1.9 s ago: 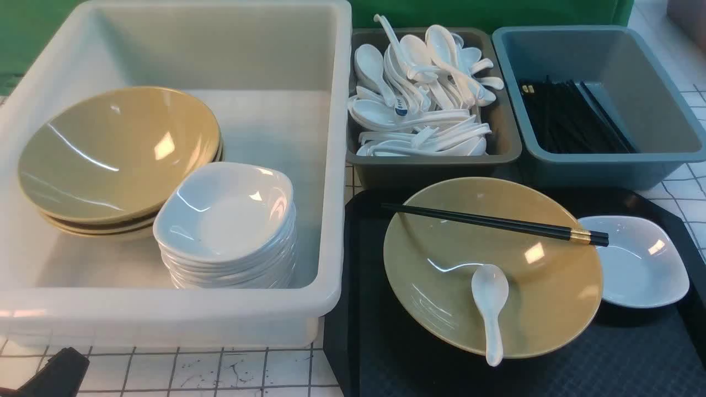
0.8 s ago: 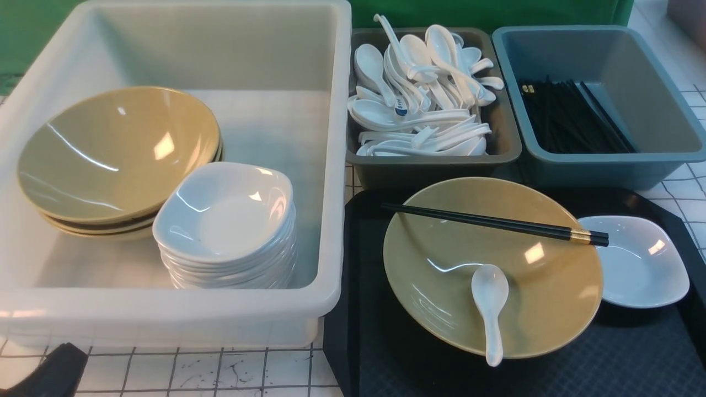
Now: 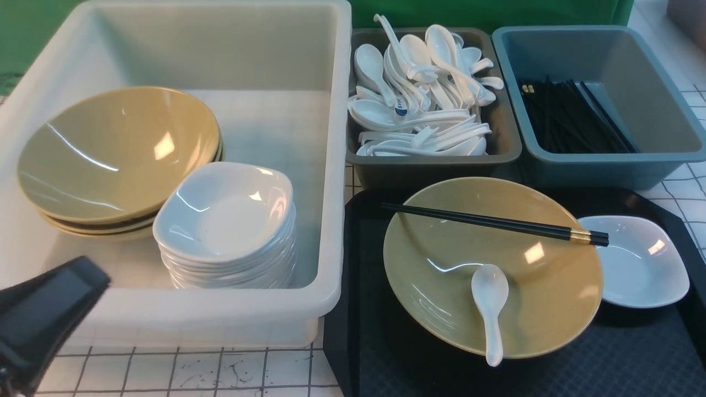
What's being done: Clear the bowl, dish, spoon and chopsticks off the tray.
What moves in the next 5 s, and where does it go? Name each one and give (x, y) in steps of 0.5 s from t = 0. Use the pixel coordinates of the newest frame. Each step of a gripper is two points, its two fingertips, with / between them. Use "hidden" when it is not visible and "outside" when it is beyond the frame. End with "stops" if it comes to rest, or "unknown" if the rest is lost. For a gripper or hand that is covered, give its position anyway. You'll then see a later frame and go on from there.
black chopsticks with gold bands: (496, 223) (496, 223) (496, 223) (496, 223) (496, 223) (496, 223) (536, 212) (604, 57) (582, 51) (582, 116) (582, 116)
robot's left gripper: (97, 280)/(97, 280) (215, 316)/(215, 316) (306, 261)/(306, 261) (297, 207)/(297, 207) (280, 241)/(280, 241) (282, 276)/(282, 276) (280, 286)/(280, 286) (272, 45)/(272, 45) (320, 33)/(320, 33) (331, 91)/(332, 91) (336, 290)/(336, 291)
robot's right gripper: outside outside (679, 307)/(688, 301) (527, 193)/(539, 164) (491, 220)/(497, 176) (480, 232)/(484, 196) (507, 225)/(508, 218) (570, 30)/(577, 27) (565, 44)/(574, 44) (579, 48)/(611, 43) (688, 53)/(698, 51)

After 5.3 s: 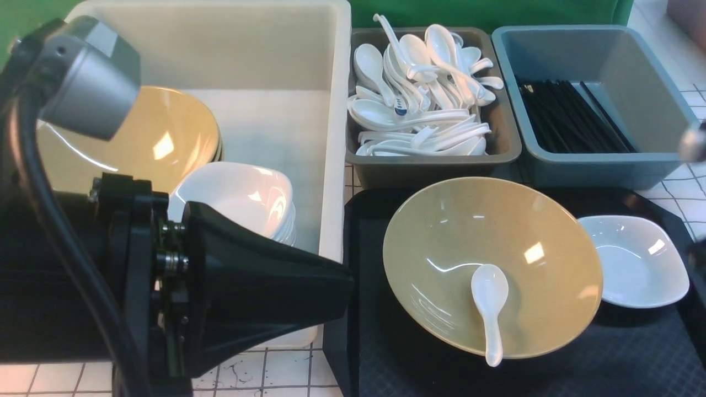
small white dish: (630, 261) (630, 261) (621, 254) (617, 246) (664, 226) (642, 204) (343, 176) (224, 178) (223, 198) (223, 206) (223, 206)
robot's left gripper: (332, 304)/(332, 304) (332, 304)/(332, 304) (332, 304)/(332, 304) (331, 318)/(331, 318) (331, 311)/(331, 311) (311, 231)/(311, 231) (40, 195)/(40, 195) outside outside outside (172, 274)/(172, 274)
robot's right gripper: (699, 239)/outside (623, 291)/(642, 246) (602, 277)/(617, 235) (608, 272)/(610, 261) (662, 304)/(663, 299) (680, 176)/(683, 171) (298, 140)/(299, 134) (197, 208)/(196, 202) (207, 204)/(204, 191) (243, 208)/(241, 159) (405, 120)/(417, 102)

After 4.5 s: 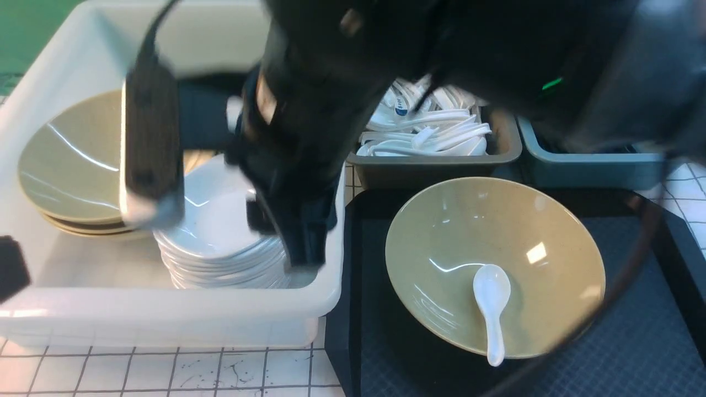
white soup spoon: (491, 309) (491, 309) (491, 309) (491, 309) (490, 309) (485, 304) (483, 172) (463, 50) (446, 32) (419, 31) (421, 40)
robot's left gripper: (5, 256)/(5, 256) (181, 274)/(181, 274) (408, 307)/(408, 307) (505, 314)/(514, 316) (483, 313)/(524, 326) (483, 331)/(497, 336) (531, 148)/(537, 150) (486, 51)/(487, 51) (460, 63)/(461, 63) (438, 53)/(441, 53) (434, 53)/(447, 54)
robot's right gripper: (242, 196)/(243, 146) (428, 125)/(440, 109) outside outside outside outside outside outside outside outside outside

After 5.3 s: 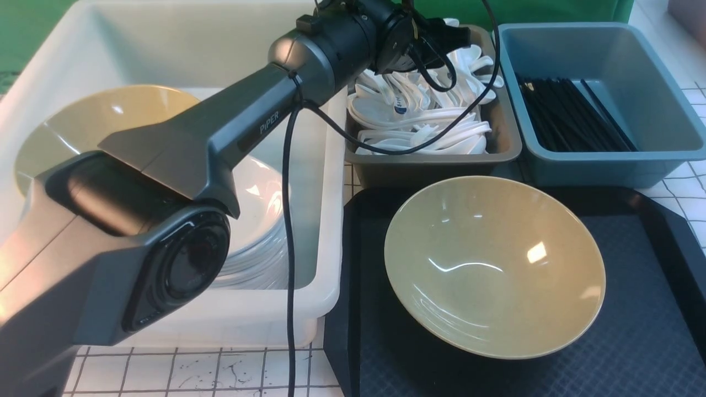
white soup spoon: (421, 46) (430, 45) (427, 42) (411, 34) (402, 47) (392, 73) (384, 85) stops
robot's left gripper: (429, 54)/(454, 54) (434, 58)/(465, 57) (436, 53)/(465, 52) (428, 40)/(430, 40) (416, 48)/(429, 50) (411, 58)/(454, 63) (398, 55)/(438, 30) (383, 50)/(417, 20) (411, 16)/(411, 15) (526, 269)/(526, 269) (534, 324)/(581, 367)

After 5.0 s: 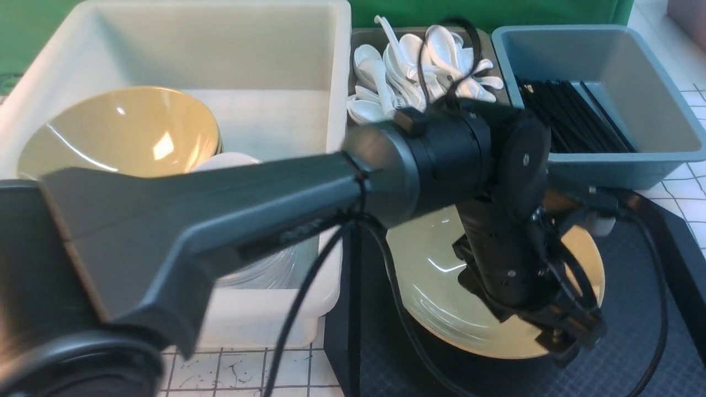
large tan bowl: (494, 267) (503, 265) (543, 289) (348, 215) (154, 142) (91, 123) (108, 139) (113, 146) stops
robot's left gripper: (531, 326)/(578, 371) (519, 316)/(535, 344) (615, 317)/(617, 320) (331, 38)/(333, 39) (162, 91)/(164, 92) (170, 108)/(171, 110) (164, 107)/(200, 125) (121, 50)/(144, 48) (109, 270)/(109, 270) (122, 310)/(123, 310) (145, 374)/(145, 374)
robot's right gripper: outside outside outside outside outside outside outside outside (670, 333)/(682, 316) (681, 360)/(696, 343) outside

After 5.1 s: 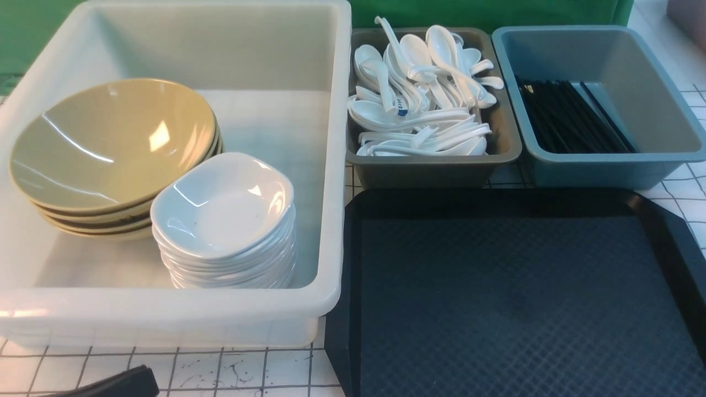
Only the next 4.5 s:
robot's left gripper: (147, 386)/(147, 386) (148, 392)/(148, 392) (148, 392)/(148, 392) (148, 392)/(148, 392) (146, 386)/(146, 386) (64, 356)/(64, 356) (75, 364)/(75, 364) stops

